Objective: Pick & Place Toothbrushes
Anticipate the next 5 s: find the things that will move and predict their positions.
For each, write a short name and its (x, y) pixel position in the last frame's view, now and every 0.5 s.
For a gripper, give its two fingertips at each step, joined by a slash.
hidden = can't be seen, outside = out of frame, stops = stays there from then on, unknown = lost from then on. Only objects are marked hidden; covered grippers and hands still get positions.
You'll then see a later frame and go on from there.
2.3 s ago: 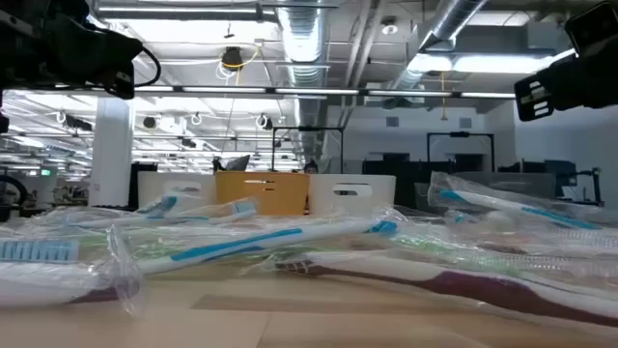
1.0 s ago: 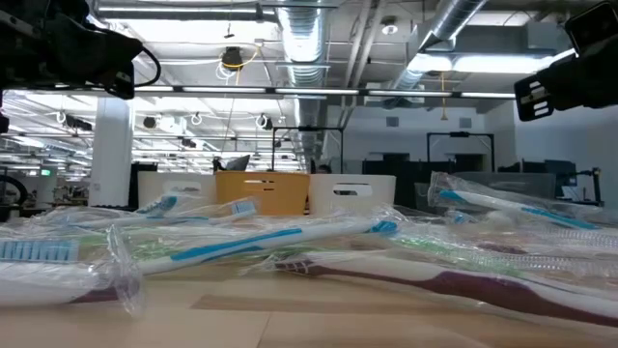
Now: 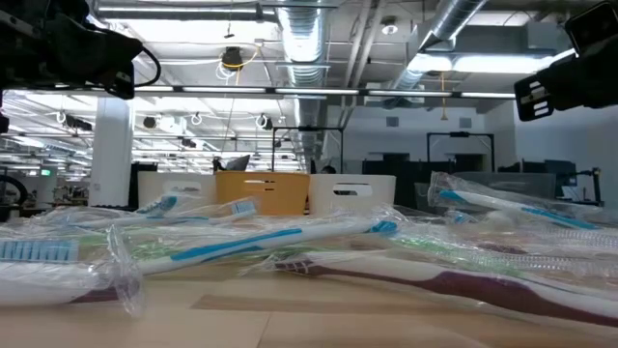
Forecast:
robot's left gripper: (141, 50)/(141, 50) (141, 50)/(141, 50) (141, 50)/(141, 50) (141, 50)/(141, 50) (141, 50)/(141, 49) (141, 50)/(141, 50) (141, 50)/(141, 50) (141, 50)/(141, 50) (141, 50)/(141, 50) (144, 48)/(144, 48) (142, 26)/(142, 26)
robot's right gripper: (540, 80)/(540, 80) (540, 80)/(540, 80) (540, 80)/(540, 80) (540, 80)/(540, 80) (539, 80)/(539, 80) (537, 72)/(537, 72) (533, 64)/(533, 64) (493, 85)/(489, 89) (494, 52)/(479, 70) (493, 30)/(475, 52) (492, 46)/(481, 74)

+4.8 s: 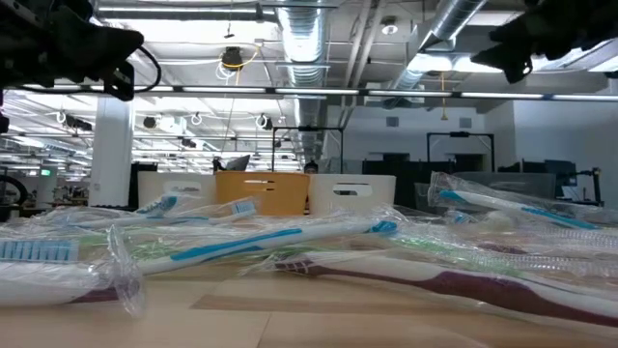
wrapped purple toothbrush: (610, 228) (610, 228) (610, 228) (610, 228) (610, 228) (610, 228) (610, 228) (612, 224) (614, 158) (564, 86) (527, 47)
robot's left gripper: (142, 39)/(142, 39) (142, 24)/(142, 24) (175, 58)/(161, 43) (183, 56)/(167, 39) (183, 54)/(168, 38) (182, 53)/(168, 37) (182, 53)/(168, 37) (185, 62)/(171, 46) stops
robot's right gripper: (488, 47)/(472, 69) (494, 37)/(489, 70) (574, 135)/(578, 147) outside/(616, 183) outside outside outside outside outside (524, 81)/(523, 81) (489, 0)/(489, 1)

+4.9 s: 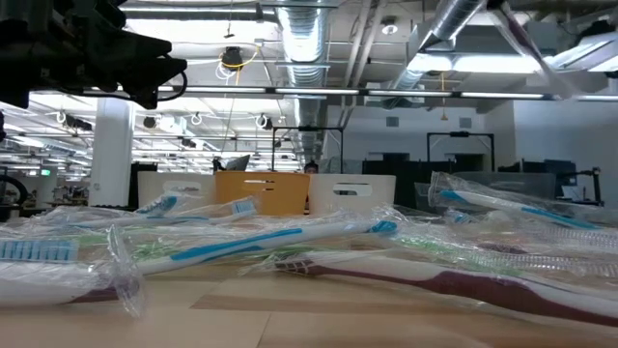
wrapped purple toothbrush: (527, 46) (529, 48) (484, 56) (467, 38) (484, 30) (486, 72) (481, 125) (492, 158) hidden hidden hidden
grey plastic bin: (492, 196) (492, 196) (492, 196) (492, 196) (492, 196) (492, 196) (492, 196) (496, 196) (502, 196) (507, 196) (512, 195)
robot's right gripper: (488, 5)/(488, 6) (510, 26)/(510, 27) (469, 21)/(468, 22) outside outside (471, 64)/(472, 65) (452, 121)/(453, 122) (456, 154)/(457, 154) (460, 180)/(461, 180) (467, 195)/(472, 195) (468, 142)/(481, 144)

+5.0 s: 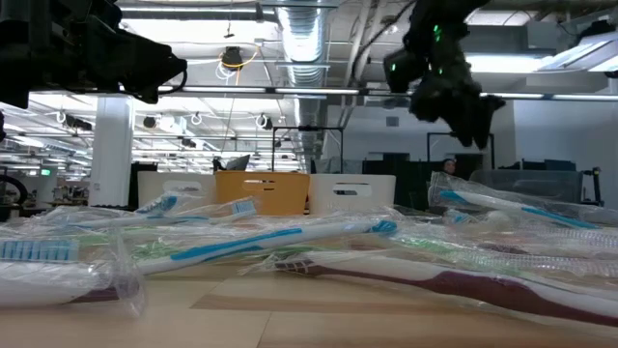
robot's left gripper: (186, 65)/(172, 54) (182, 61)/(165, 48) (176, 56)/(156, 42) (176, 57)/(156, 40) (177, 63)/(157, 45) (182, 85)/(163, 69) (184, 71)/(165, 56) (185, 65)/(166, 50) stops
robot's right gripper: (468, 142)/(481, 144) (537, 31)/(549, 48) (594, 51)/(610, 67) (612, 94)/(607, 102) outside outside outside outside outside outside outside

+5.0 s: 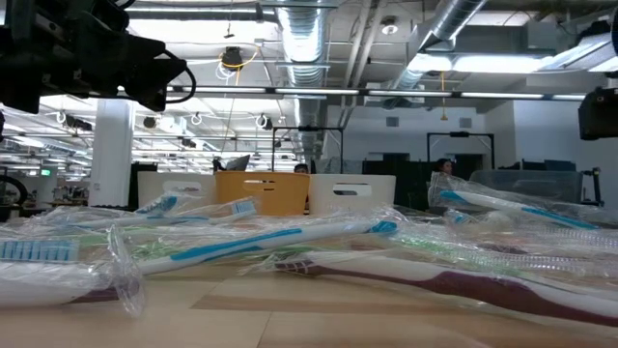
wrapped orange toothbrush: (570, 232) (570, 232) (570, 232) (569, 232) (565, 223) (550, 188) (526, 128) (465, 102) (403, 76) (376, 64) (371, 61)
wrapped blue toothbrush: (516, 207) (515, 206) (510, 206) (503, 208) (499, 204) (497, 203) (494, 222) stops
wrapped green toothbrush: (497, 224) (496, 224) (491, 223) (485, 223) (478, 216) (471, 192) (471, 157) (449, 177) (426, 198) (417, 206) (417, 206)
robot's left gripper: (185, 65)/(166, 50) (185, 65)/(166, 50) (185, 65)/(166, 50) (185, 66)/(166, 50) (185, 66)/(166, 51) (185, 66)/(166, 51) (185, 65)/(166, 50) (188, 56)/(172, 41) (241, 40)/(230, 26) (312, 36)/(307, 21) (329, 28)/(326, 15)
robot's right gripper: outside (609, 251)/(609, 252) (605, 254)/(610, 255) (609, 254)/(610, 256) (610, 251)/(610, 252) (572, 182)/(570, 185) (535, 128)/(532, 131) (424, 85)/(422, 88) (388, 79)/(387, 81) (382, 68)/(381, 69) (373, 68)/(372, 69)

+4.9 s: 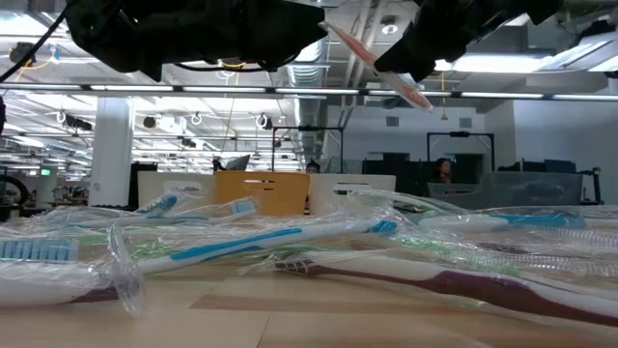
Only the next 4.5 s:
wrapped orange toothbrush: (372, 61) (370, 60) (368, 60) (365, 63) (354, 59) (312, 49) (251, 48) (213, 70) (194, 119) (175, 168)
robot's left gripper: (327, 30)/(324, 16) (333, 20)/(331, 9) (333, 12)/(333, 10) (334, 14)/(333, 14) (331, 18)/(331, 17) outside (231, 8)/(231, 8) (211, 45)/(211, 46) (195, 118)/(195, 119) (192, 155)/(192, 156)
robot's right gripper: (374, 69)/(374, 70) (372, 68)/(371, 69) (372, 66)/(370, 69) (373, 63)/(368, 72) (379, 70)/(376, 88) (416, 58)/(410, 84) (353, 87)/(357, 112) (311, 82)/(313, 110) (313, 54)/(308, 84) (313, 19)/(305, 58)

